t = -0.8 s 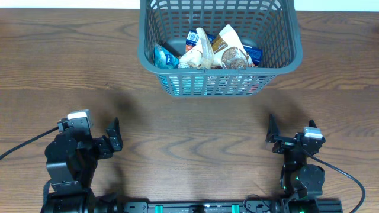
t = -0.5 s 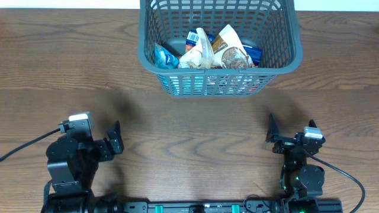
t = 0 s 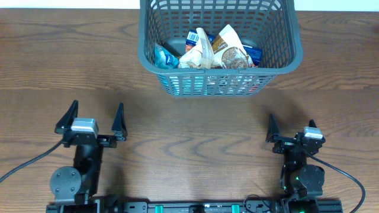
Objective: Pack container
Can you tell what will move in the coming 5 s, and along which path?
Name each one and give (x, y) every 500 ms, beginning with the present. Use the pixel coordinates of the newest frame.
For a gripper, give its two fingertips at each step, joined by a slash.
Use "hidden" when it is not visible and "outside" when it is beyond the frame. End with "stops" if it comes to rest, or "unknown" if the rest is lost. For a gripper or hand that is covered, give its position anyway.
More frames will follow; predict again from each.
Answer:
robot's left gripper: (78, 101)/(117, 103) (86, 110)/(122, 112) (92, 116)/(126, 119) (89, 120)/(123, 120) stops

